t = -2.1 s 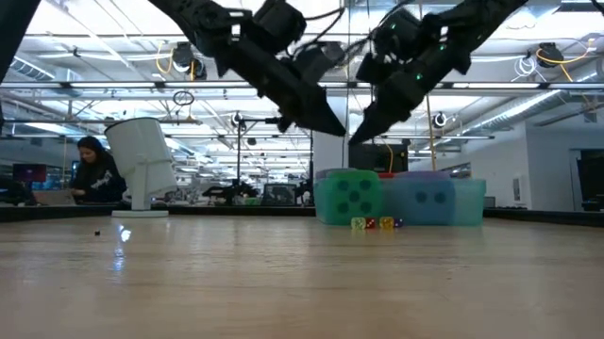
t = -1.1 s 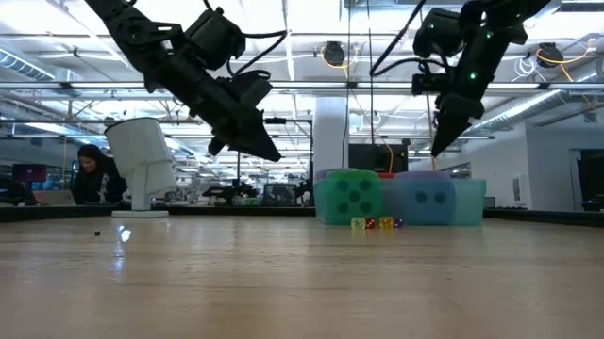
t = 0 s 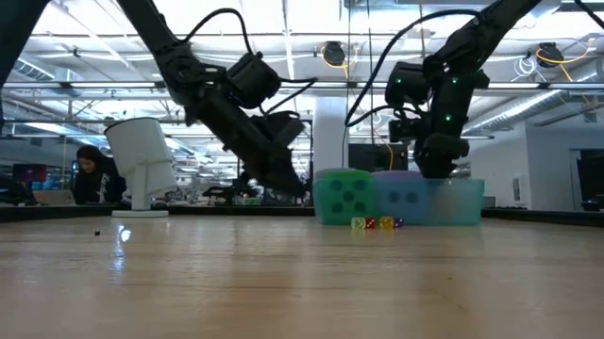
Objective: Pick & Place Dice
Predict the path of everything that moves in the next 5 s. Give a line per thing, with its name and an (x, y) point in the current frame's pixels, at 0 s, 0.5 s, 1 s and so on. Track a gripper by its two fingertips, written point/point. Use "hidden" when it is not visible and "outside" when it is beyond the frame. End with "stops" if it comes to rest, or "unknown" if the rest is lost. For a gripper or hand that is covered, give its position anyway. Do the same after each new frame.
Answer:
translucent teal plastic bin: (398, 202) (397, 202) (396, 202) (396, 202) (396, 202) (396, 202) (396, 202) (394, 202) (390, 202) (387, 202) (382, 202)
large purple foam die: (400, 198) (396, 198) (395, 198) (395, 198) (395, 198) (395, 198) (395, 198) (394, 198) (392, 198) (390, 199) (385, 199)
large orange foam die: (427, 197) (426, 196) (426, 197) (426, 197) (426, 197) (426, 197) (426, 197) (423, 197) (418, 197) (413, 197) (410, 197)
robot's left gripper: (306, 194)/(306, 194) (306, 188)/(307, 187) (272, 106)/(272, 106) (205, 83)/(205, 83) (193, 101)/(193, 101) (193, 101)/(193, 99) (196, 84)/(196, 83) stops
robot's right gripper: (420, 203)/(420, 203) (417, 186)/(417, 186) (426, 145)/(426, 145) (404, 112)/(404, 112) (405, 114)/(405, 114) (439, 169)/(439, 169) (433, 206)/(433, 206) (400, 206)/(400, 206) (373, 192)/(373, 192) (404, 145)/(404, 145) (474, 189)/(474, 189)

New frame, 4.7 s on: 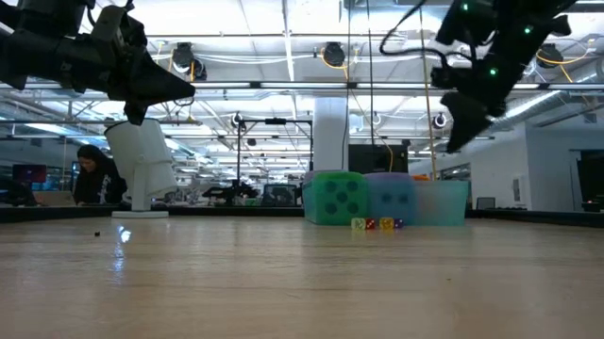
translucent teal plastic bin: (385, 202) (380, 202) (363, 202) (348, 202) (335, 202) (335, 202) (335, 202) (335, 202) (335, 202) (329, 202) (320, 202)
large green foam die: (340, 198) (331, 198) (312, 198) (297, 198) (285, 198) (285, 198) (285, 198) (285, 198) (285, 198) (279, 198) (270, 198)
large purple foam die: (389, 199) (382, 199) (365, 198) (349, 198) (336, 198) (336, 198) (336, 198) (336, 198) (336, 198) (330, 198) (319, 198)
large orange foam die: (412, 197) (409, 197) (398, 197) (387, 197) (378, 197) (378, 197) (378, 197) (378, 197) (378, 197) (373, 197) (364, 197)
robot's left gripper: (196, 89)/(195, 87) (196, 88)/(196, 86) (196, 87)/(196, 85) (196, 87)/(196, 85) (195, 89)/(195, 87) (195, 89)/(195, 87) (195, 92)/(195, 91) (187, 109)/(186, 108) (164, 96)/(164, 94) (161, 89)/(161, 87) (162, 86)/(161, 84)
robot's right gripper: (446, 152)/(446, 152) (466, 205)/(466, 205) (432, 214)/(432, 214) (408, 209)/(408, 209) (414, 175)/(414, 175) (399, 165)/(395, 165) (385, 197)/(376, 191) (387, 216)/(380, 211) (390, 219)/(384, 214) (384, 214)/(378, 211) (382, 239)/(377, 234)

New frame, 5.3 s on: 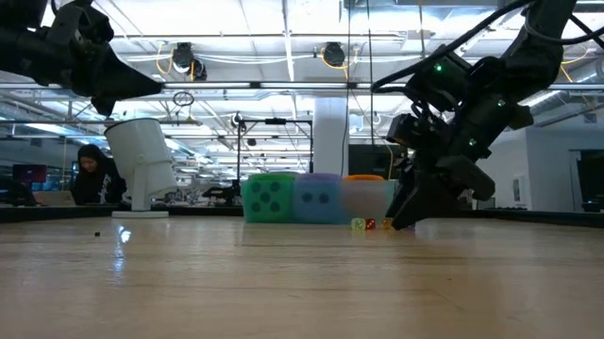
small purple die: (409, 224) (409, 224) (409, 224) (409, 224) (409, 224) (409, 224) (409, 224) (405, 220) (387, 197) (378, 171) (379, 172)
small amber die: (388, 223) (387, 223) (382, 223) (374, 223) (366, 223) stops
small red die: (370, 223) (370, 223) (365, 223) (357, 223) (349, 223) stops
robot's right gripper: (392, 229)/(386, 224) (390, 226)/(385, 222) (386, 222)/(384, 221) (381, 218)/(380, 217) (405, 219)/(403, 217) (410, 227)/(406, 223) (419, 236)/(413, 231) (411, 230)/(407, 227) (390, 208)/(388, 207) (366, 147)/(367, 146) (377, 175)/(378, 174)

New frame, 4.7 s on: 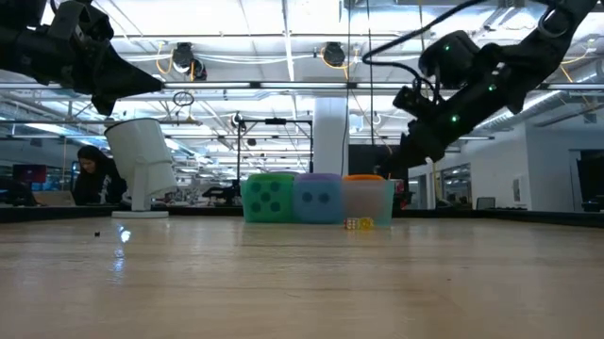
robot's right gripper: (376, 170)/(377, 170) (376, 175)/(379, 174) (376, 174)/(379, 170) (360, 145)/(362, 144) (366, 179)/(362, 177) (364, 223)/(364, 217) (362, 230)/(362, 225) (360, 225)/(360, 223) (354, 124)/(355, 123) (359, 167)/(363, 165) (347, 118)/(348, 125)

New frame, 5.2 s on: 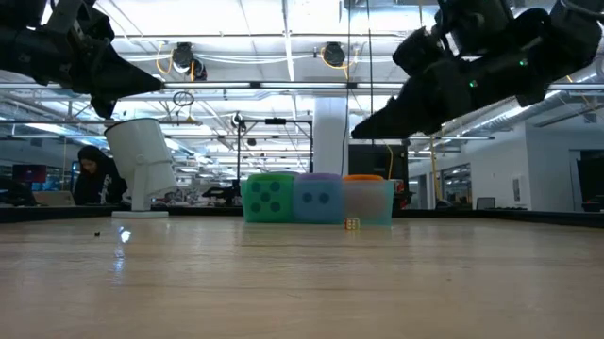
robot's right gripper: (353, 126)/(350, 131) (352, 200)/(356, 198) (352, 226)/(358, 221) (346, 237)/(353, 232) (352, 241)/(354, 239) (342, 147)/(345, 147) (363, 173)/(368, 171) (351, 160)/(362, 159) (355, 155)/(356, 154) (348, 155)/(362, 153) (350, 156)/(358, 153)

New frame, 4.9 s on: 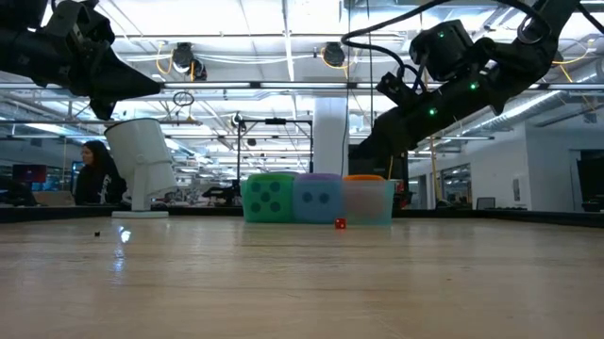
robot's left gripper: (160, 88)/(160, 87) (160, 88)/(160, 87) (160, 87)/(160, 85) (198, 90)/(198, 89) (276, 96)/(276, 96) (351, 113)/(351, 113) (359, 142)/(359, 141) (317, 45)/(317, 45) (228, 65)/(228, 64) (208, 68)/(208, 68) (203, 79)/(203, 79)
robot's right gripper: (349, 156)/(359, 153) (350, 154)/(354, 153) (346, 156)/(359, 153) (344, 152)/(349, 148) (344, 147)/(343, 144) (340, 139)/(342, 138) (339, 136)/(343, 137) (339, 135)/(344, 140) (339, 129)/(340, 139) (341, 118)/(337, 135) (366, 148)/(350, 152)

